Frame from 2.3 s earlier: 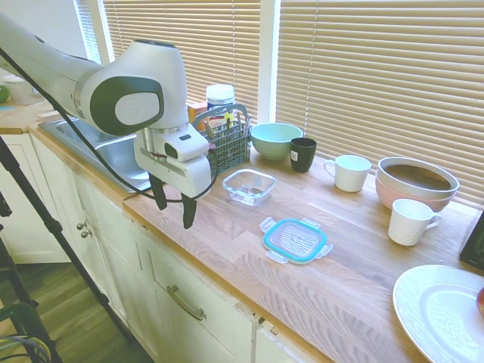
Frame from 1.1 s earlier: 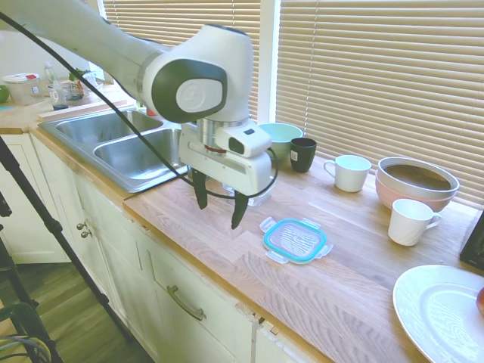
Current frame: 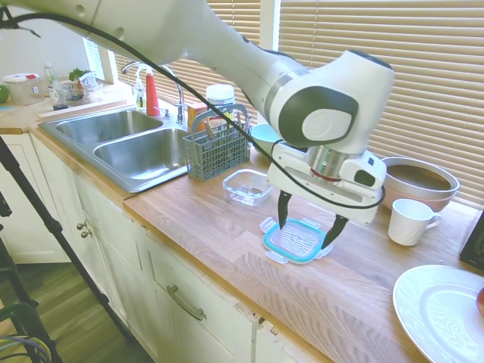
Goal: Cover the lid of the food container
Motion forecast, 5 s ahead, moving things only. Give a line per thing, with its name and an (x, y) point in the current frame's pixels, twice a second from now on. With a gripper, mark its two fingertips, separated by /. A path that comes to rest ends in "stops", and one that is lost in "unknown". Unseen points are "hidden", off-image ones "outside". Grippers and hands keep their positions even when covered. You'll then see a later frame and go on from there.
clear lid with teal rim: (295, 240) (295, 240) (295, 240) (295, 240) (295, 240) (295, 240) (294, 240) (292, 240) (287, 238) (285, 237) (284, 233)
gripper: (321, 241)/(285, 224) (339, 249)/(304, 230) (333, 247)/(301, 228) (334, 248)/(302, 229) (333, 248)/(302, 229) (337, 253)/(306, 234) (329, 254)/(298, 234) (324, 256)/(293, 237) (317, 256)/(298, 243) (311, 253)/(303, 248) (306, 246)/(306, 246)

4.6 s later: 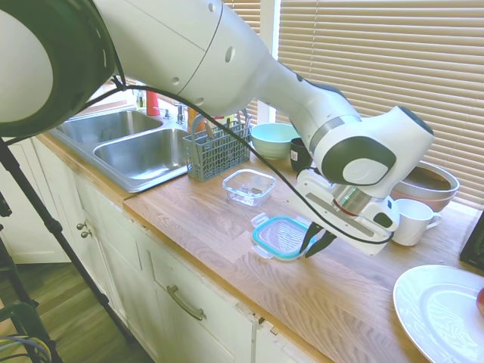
clear lid with teal rim: (284, 237) (284, 233) (285, 216) (285, 204) (278, 185) (278, 173) (276, 166) (268, 167) (263, 166) (258, 167) (253, 171)
gripper: (307, 250)/(306, 249) (307, 242)/(307, 242) (308, 203)/(308, 203) (296, 178)/(296, 178) (283, 160)/(283, 160) (286, 141)/(286, 141) (284, 136)/(284, 136) (272, 133)/(272, 133) (260, 136)/(260, 136) (248, 137)/(248, 137) (236, 149)/(236, 149)

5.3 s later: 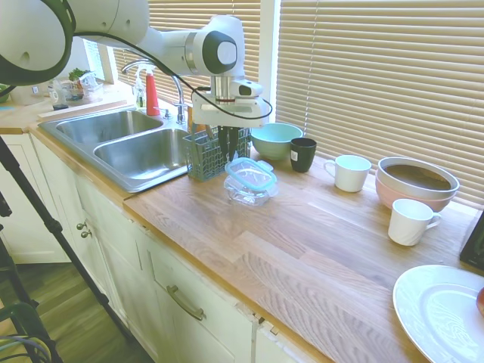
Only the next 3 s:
clear lid with teal rim: (250, 175) (255, 179) (260, 183) (260, 182) (259, 181) (261, 182) (266, 183)
clear glass food container: (250, 188) (255, 189) (259, 190) (259, 189) (258, 188) (260, 189) (265, 190)
gripper: (233, 155)/(233, 155) (235, 164)/(235, 164) (238, 171)/(238, 171) (238, 169)/(238, 169) (237, 169)/(237, 169) (239, 169)/(235, 168) (248, 170)/(234, 167)

